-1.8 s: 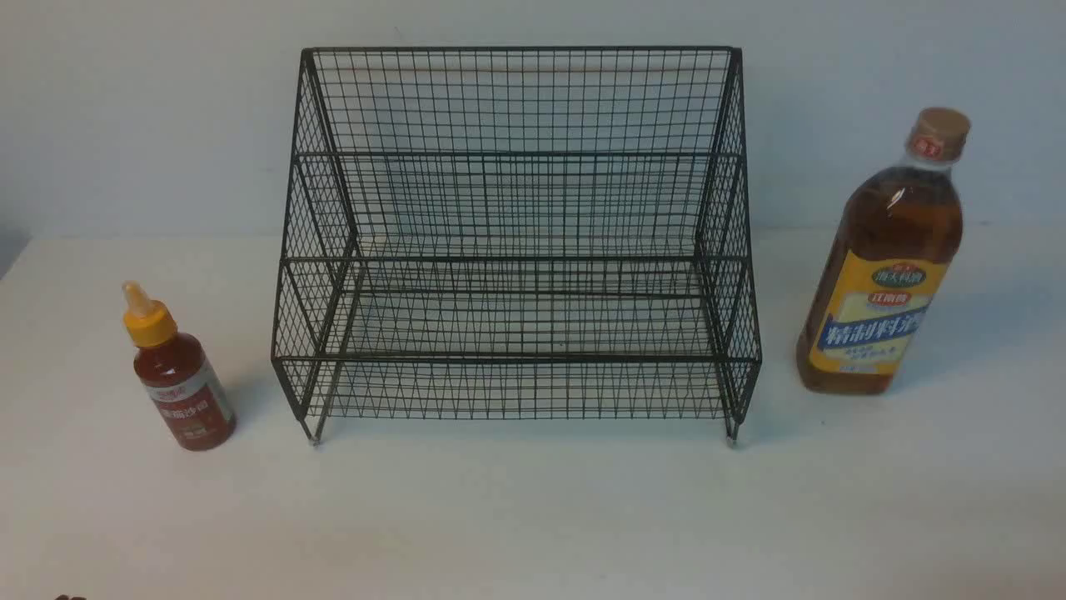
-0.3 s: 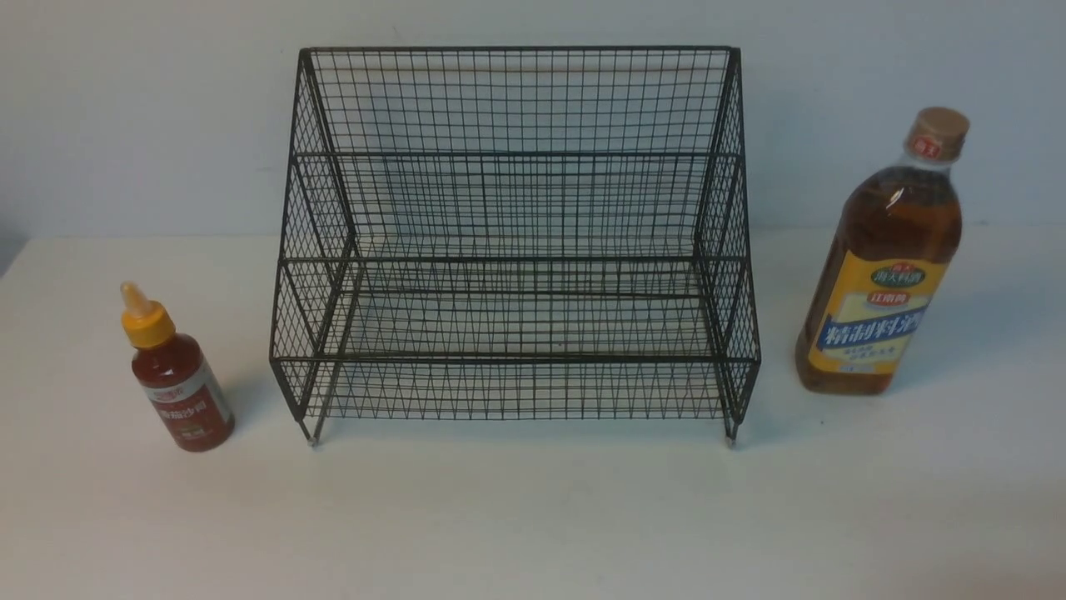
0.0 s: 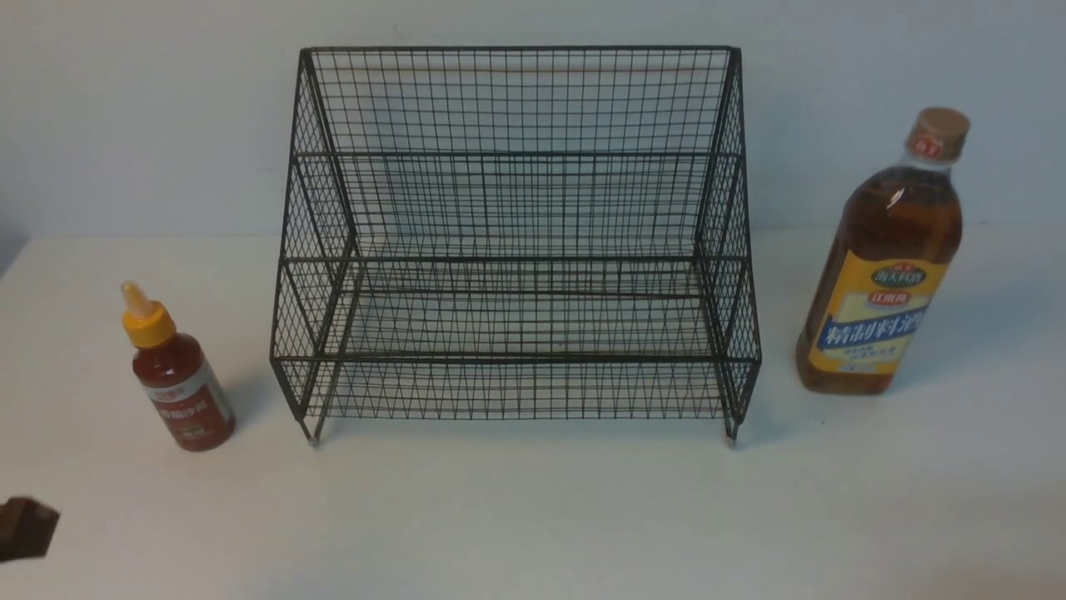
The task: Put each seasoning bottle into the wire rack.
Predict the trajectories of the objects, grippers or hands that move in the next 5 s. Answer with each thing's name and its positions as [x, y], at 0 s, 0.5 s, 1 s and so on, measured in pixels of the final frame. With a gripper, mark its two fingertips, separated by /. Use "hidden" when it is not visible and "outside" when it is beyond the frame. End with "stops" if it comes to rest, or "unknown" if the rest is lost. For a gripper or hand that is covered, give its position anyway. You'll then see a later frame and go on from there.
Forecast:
small red sauce bottle with yellow cap: [180, 375] [180, 375] [180, 375] [180, 375] [180, 375] [185, 379] [156, 313] [185, 223] [278, 252] [323, 274] [336, 268]
robot's left gripper: outside [115, 313]/[153, 311] [49, 315]/[127, 297] [81, 313]/[153, 294] [105, 293]/[175, 277] [143, 295]/[181, 292] [139, 227]/[181, 230] [109, 79]/[159, 84] [299, 154]/[339, 160] [306, 162]/[344, 166] [317, 149]/[355, 154]

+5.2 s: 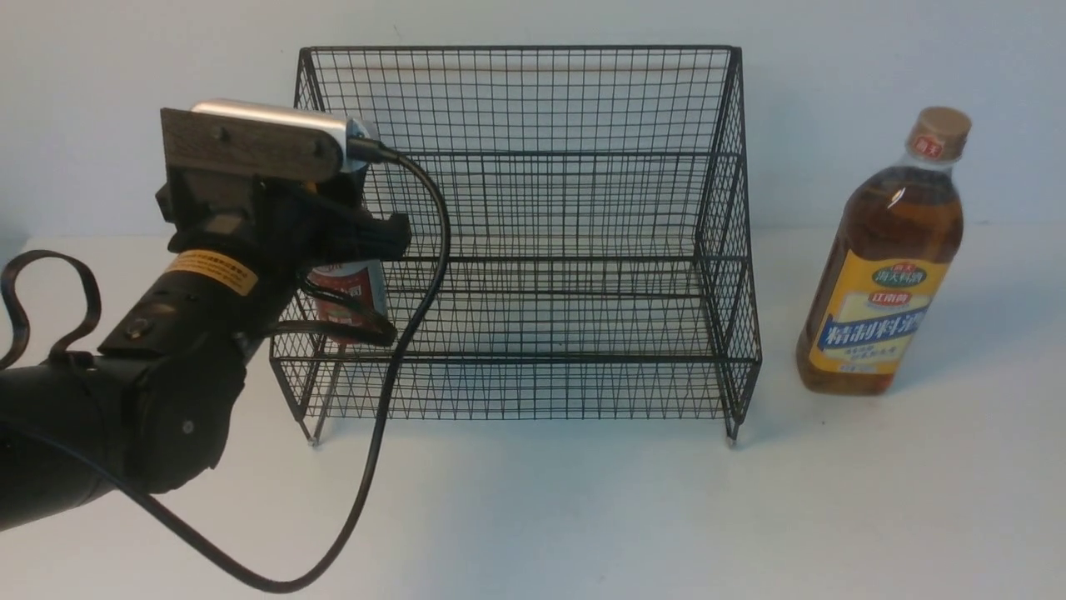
small red sauce bottle with yellow cap: [341, 262] [361, 303] [370, 322] [376, 333] stops
robot's left gripper: [323, 141]/[361, 146] [354, 205]/[390, 211] [370, 257]/[404, 263] [366, 263]/[409, 271] [290, 206]/[342, 216] [149, 353]/[149, 353] outside outside [5, 531]/[5, 531] [8, 533]/[8, 533] [47, 598]/[47, 598]
robot's right gripper: outside outside outside [1064, 394]/[1064, 394] outside [1019, 97]/outside [916, 107]/[1022, 97] [917, 105]/[1019, 99] [920, 102]/[1020, 97] [928, 96]/[1027, 91] [931, 94]/[1029, 89]

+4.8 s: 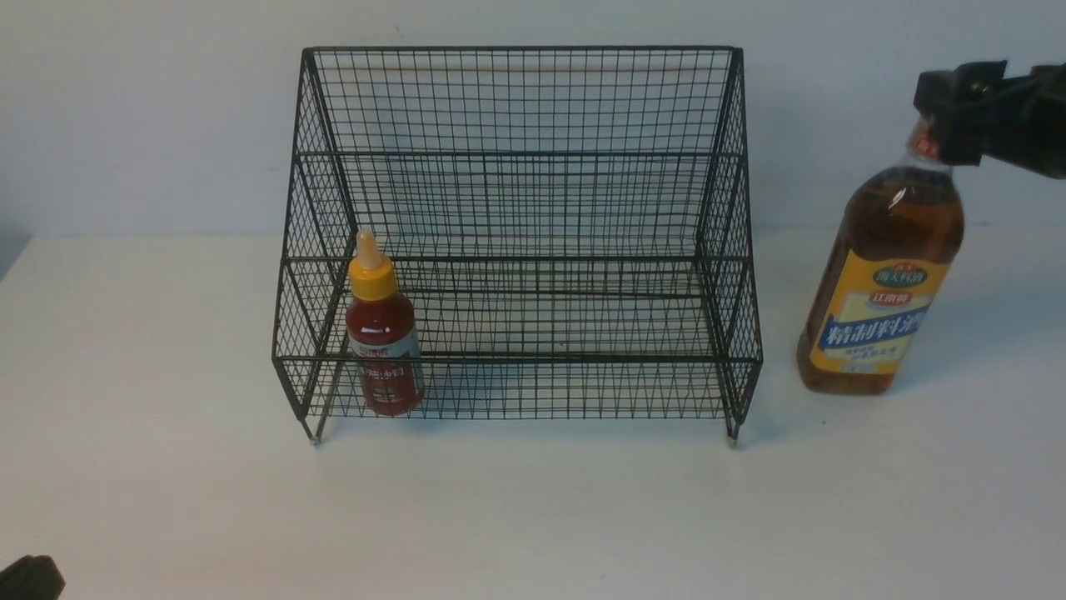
tall cooking wine bottle with yellow label: [884, 263] [884, 263] [884, 263] [884, 263] [884, 263] [884, 263] [893, 251] [937, 188] [884, 82] [715, 3] [663, 23]
robot's left gripper: [50, 571]/[50, 571] outside stops
robot's right gripper: [931, 94]/[1029, 89] [934, 91]/[1032, 87] [934, 91]/[1031, 88] [920, 105]/[1014, 100] [955, 63]/[1050, 71] [899, 107]/[994, 95] [882, 120]/[969, 113] [899, 122]/[947, 114] outside outside outside

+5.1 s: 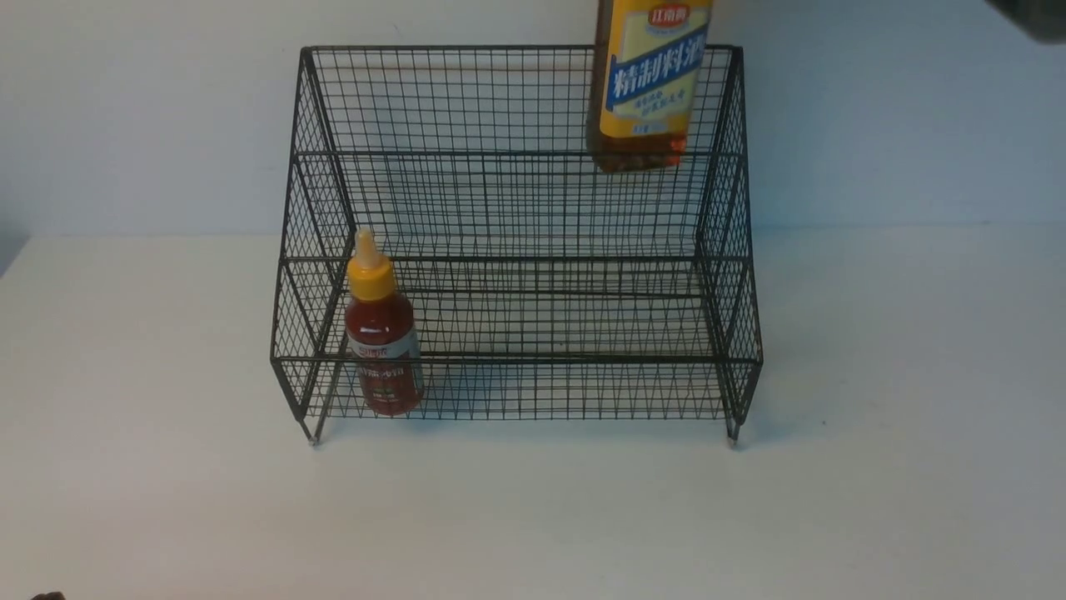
tall cooking wine bottle with yellow label: [653, 27] [655, 107] [648, 137] [639, 143] [630, 150] stops
robot's right gripper: outside outside [625, 11]/[662, 8] outside outside outside outside outside outside outside outside

